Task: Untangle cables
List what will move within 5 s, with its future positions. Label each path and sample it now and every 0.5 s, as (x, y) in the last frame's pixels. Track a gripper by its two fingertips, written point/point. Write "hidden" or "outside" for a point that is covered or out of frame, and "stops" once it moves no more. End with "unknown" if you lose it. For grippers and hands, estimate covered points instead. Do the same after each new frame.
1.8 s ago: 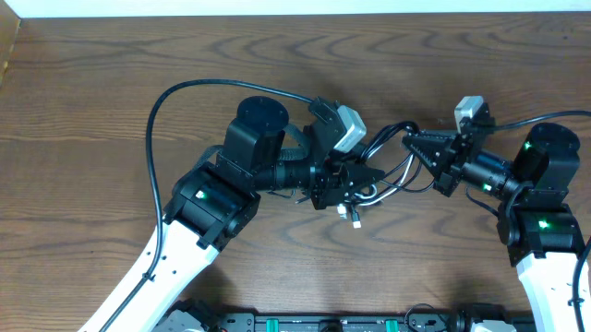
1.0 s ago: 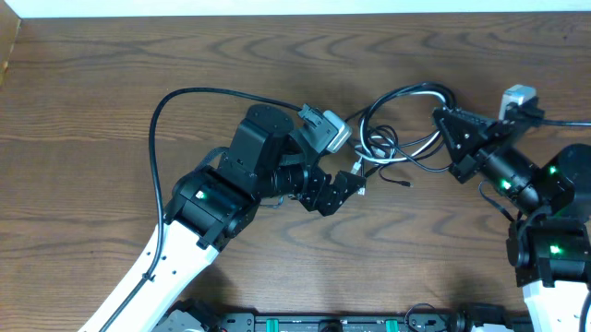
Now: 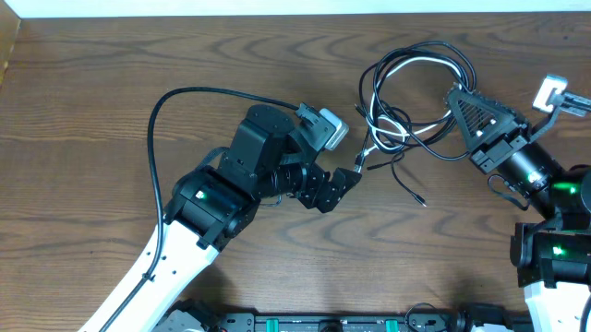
black cable bundle: (416, 109) (415, 107) (408, 114) (398, 131) (392, 143) (389, 148) (362, 151) (320, 153) (310, 149) (322, 139) (331, 134)
white cable: (404, 111) (404, 109) (398, 118) (389, 136) (383, 147) (379, 153) (354, 156) (316, 158) (307, 160) (319, 158) (329, 156)
robot's left gripper: (329, 142)/(360, 173) (338, 130)/(371, 155) (331, 122)/(365, 149) (321, 115)/(356, 143) (335, 109)/(369, 139) (358, 128)/(359, 129) (325, 137)/(327, 138) (298, 128)/(299, 129) (298, 119)/(299, 120) (304, 105)/(306, 106) (327, 113)/(329, 114)
robot's right gripper: (453, 94)/(453, 94) (454, 93)/(454, 93) (445, 103)/(445, 103) (433, 121)/(433, 121) (428, 133)/(428, 133) (418, 141)/(418, 141) (445, 119)/(445, 119) (452, 112)/(454, 108) (436, 132)/(437, 122) (381, 164)/(379, 151) (343, 160)/(348, 152)

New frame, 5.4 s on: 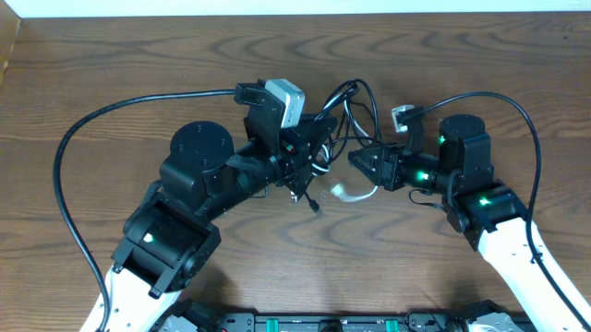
black cable bundle: (336, 133) (336, 131) (335, 131) (338, 136) (336, 142) (330, 147) (289, 141) (300, 150) (316, 158) (319, 169) (323, 181)
white cable: (334, 155) (333, 155) (329, 152) (333, 148) (330, 157) (324, 157) (289, 159) (302, 167) (316, 176) (317, 182) (319, 187)
robot's left gripper: (332, 113)/(334, 114) (332, 112)/(334, 113) (330, 116)/(332, 117) (347, 149)/(348, 150) (353, 153)/(354, 154) (330, 120)/(332, 121) (298, 98)/(299, 98) (299, 97)/(300, 96) (315, 105)/(316, 104) (332, 118)/(333, 117) (329, 119)/(336, 114)
robot's right gripper: (351, 155)/(360, 153) (350, 154)/(359, 150) (338, 165)/(342, 154) (340, 144)/(348, 132) (342, 145)/(352, 134) (340, 160)/(349, 143) (346, 172)/(357, 140) (339, 206)/(344, 171) (327, 206)/(333, 171) (324, 190)/(331, 155) (328, 171)/(328, 171)

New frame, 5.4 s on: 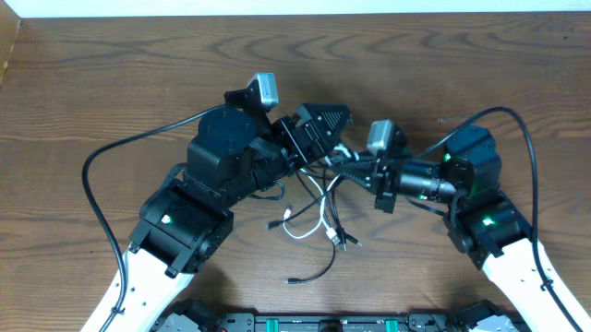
black cable bundle: (325, 189) (374, 154) (377, 152) (367, 165) (361, 176) (359, 181) (356, 187) (353, 191) (349, 193) (354, 195) (361, 200)
white cable: (319, 192) (370, 151) (376, 151) (369, 166) (365, 177) (363, 182) (361, 187) (358, 189) (354, 187) (359, 191) (361, 195)
robot's left gripper: (317, 122)/(348, 108) (307, 129)/(347, 136) (316, 133)/(355, 154) (320, 132)/(359, 163) (342, 141)/(375, 179) (359, 143)/(384, 176) (369, 149)/(377, 160) (372, 155)/(373, 156) (361, 155)/(362, 156) (369, 166)/(370, 168) (384, 178)/(385, 180)
robot's right gripper: (337, 162)/(337, 162) (388, 126)/(388, 126) (391, 128)/(391, 128) (384, 157)/(384, 157) (370, 169)/(370, 169) (368, 172)/(368, 172) (368, 176)/(368, 176) (370, 182)/(367, 169) (383, 168)/(383, 143) (385, 163)/(387, 139) (385, 155)/(387, 135)

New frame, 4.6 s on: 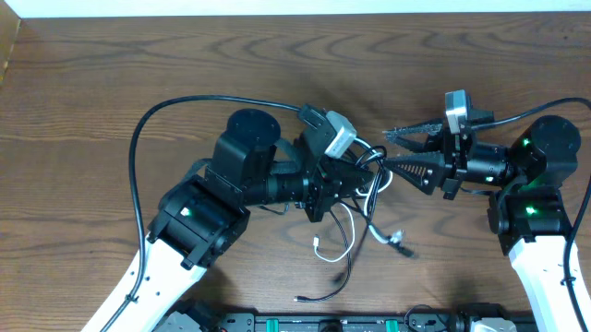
black cable bundle: (356, 196) (362, 201) (366, 202) (375, 200) (379, 198) (376, 198) (360, 197) (365, 201) (378, 207) (386, 207) (388, 205)
white cable: (360, 192) (361, 196) (364, 197) (372, 197) (376, 194) (374, 194) (356, 188) (360, 192) (373, 200) (382, 201) (384, 201)
robot's left gripper: (371, 169)/(372, 171) (386, 175)/(387, 177) (387, 176)/(387, 177) (393, 183)/(394, 185) (389, 186)/(390, 187) (383, 187)/(384, 188) (368, 178)/(369, 179) (373, 183)/(374, 185) (396, 194)/(397, 196) (407, 202)/(407, 204) (410, 205)/(410, 206)
robot's right gripper: (385, 160)/(387, 138) (380, 160)/(383, 138) (373, 171)/(377, 138) (374, 164)/(377, 139) (375, 151)/(375, 151) (375, 149)/(377, 142) (390, 145)/(399, 122) (384, 163)/(390, 130) (380, 168)/(385, 132) (380, 158)/(387, 129) (380, 148)/(388, 124)

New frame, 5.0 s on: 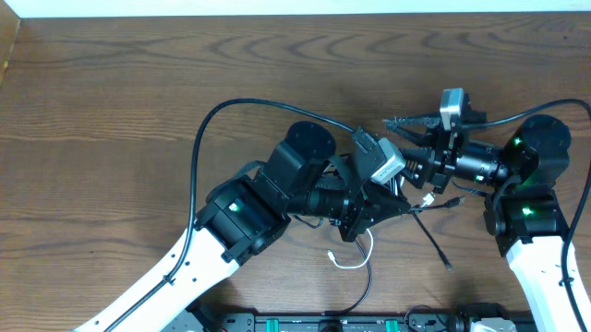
black cable bundle: (388, 205) (384, 196) (386, 191) (378, 186) (370, 178) (361, 170) (359, 178) (356, 184) (354, 180) (334, 172) (327, 168)
white cable: (384, 201) (389, 197) (395, 191) (386, 186) (377, 177) (369, 167) (370, 171) (368, 175) (368, 170) (348, 163) (339, 162)
robot's left gripper: (410, 205)/(410, 206) (403, 211)/(404, 213) (402, 208)/(403, 210) (388, 186)/(389, 187) (361, 155)/(363, 156) (370, 138)/(372, 139) (379, 147)/(380, 148) (381, 161)/(382, 161) (382, 155)/(383, 156) (348, 131)/(349, 131) (342, 134)/(343, 134)
robot's right gripper: (380, 148)/(388, 124) (388, 122)/(402, 106) (411, 118)/(427, 106) (418, 124)/(429, 119) (418, 140)/(421, 139) (404, 158)/(415, 156) (377, 158)/(386, 153) (376, 145)/(383, 140) (375, 150)/(382, 146) (372, 160)/(380, 153) (370, 165)/(375, 149)

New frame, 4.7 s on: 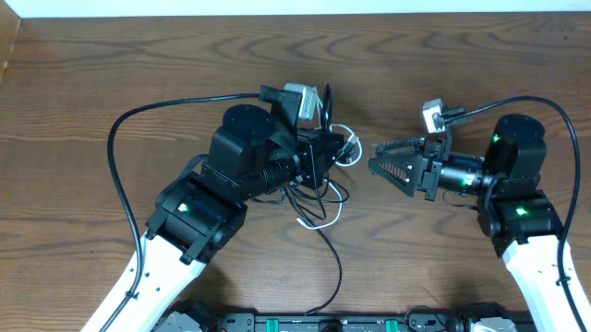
black cable bundle: (321, 168) (331, 168) (332, 169) (339, 169) (350, 170) (356, 170) (354, 168) (353, 169) stops
white cable: (334, 160) (343, 162) (345, 163) (352, 164) (361, 165) (365, 167) (360, 169) (358, 168) stops
robot's left gripper: (341, 133)/(343, 133) (343, 135)/(345, 136) (351, 140)/(352, 140) (361, 139)/(362, 139) (373, 145)/(375, 145) (380, 147)/(381, 148) (365, 137)/(366, 138) (360, 133)/(361, 134) (355, 136)/(356, 136) (362, 143)/(364, 144) (363, 141)/(364, 142)

